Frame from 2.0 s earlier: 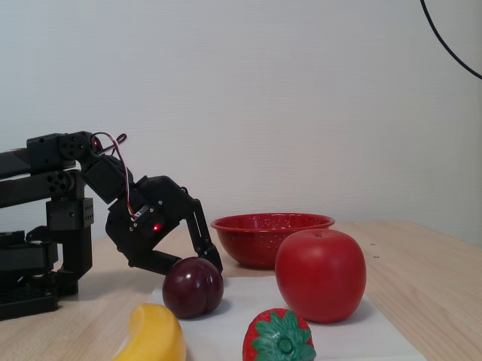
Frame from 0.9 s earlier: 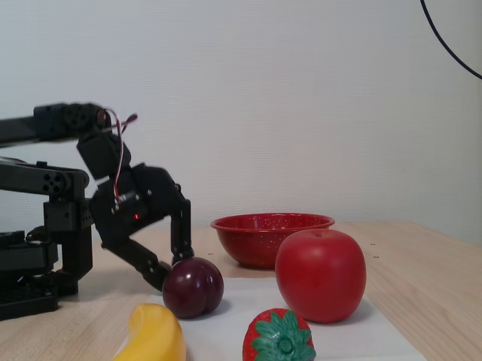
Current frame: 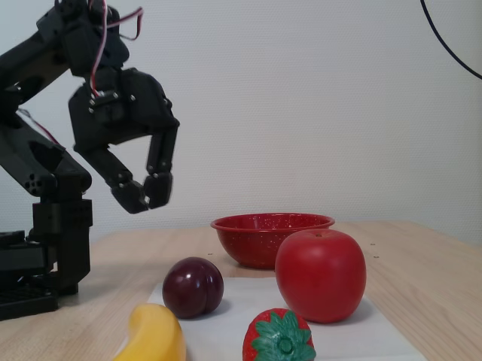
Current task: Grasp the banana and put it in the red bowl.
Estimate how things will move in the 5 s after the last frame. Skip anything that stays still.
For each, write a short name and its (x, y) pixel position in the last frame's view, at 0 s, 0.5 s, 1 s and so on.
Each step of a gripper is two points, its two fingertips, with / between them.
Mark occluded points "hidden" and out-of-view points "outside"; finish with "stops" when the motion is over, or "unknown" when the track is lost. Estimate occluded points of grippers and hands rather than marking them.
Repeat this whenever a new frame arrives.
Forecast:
yellow banana: (152, 344) (152, 344) (152, 344) (152, 344) (152, 344) (152, 344) (152, 344) (154, 345) (127, 337) (108, 270) (182, 198)
black robot gripper: (142, 210)/(152, 207) (129, 207)/(141, 204) (95, 248)/(109, 247) (79, 280)/(146, 277) (63, 312)/(183, 306) (68, 337)/(206, 332) (85, 357)/(221, 356) (107, 359)/(204, 359) (92, 357)/(176, 359) (93, 283)/(183, 283) (166, 220)/(240, 210)

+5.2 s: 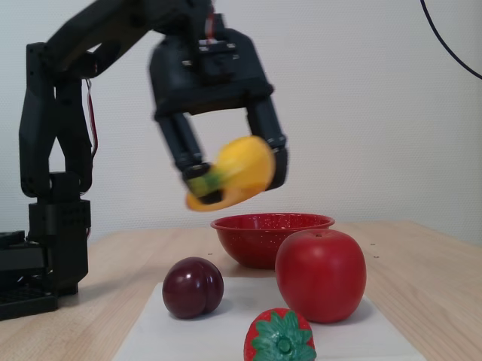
yellow banana: (235, 171) (246, 179) (256, 186) (266, 197) (265, 210) (258, 214) (260, 218) stops
black robot gripper: (212, 202)/(274, 187) (227, 204)/(277, 188) (243, 207)/(281, 189) (256, 211)/(283, 191) (258, 199)/(279, 182) (249, 174)/(262, 165) (234, 143)/(245, 136) (216, 151)/(227, 142) (235, 202)/(245, 191) (250, 230)/(258, 218) (250, 248)/(257, 236)

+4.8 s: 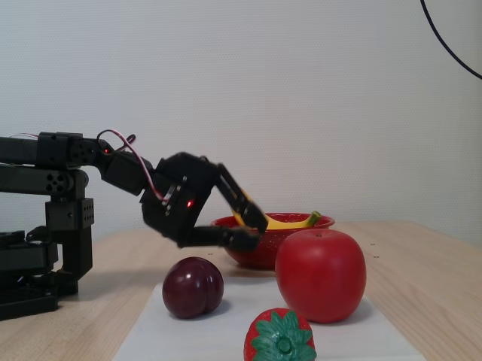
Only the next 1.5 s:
black robot gripper: (257, 243)/(264, 230) (240, 256)/(247, 246) (223, 268)/(230, 261) (210, 278)/(216, 274)

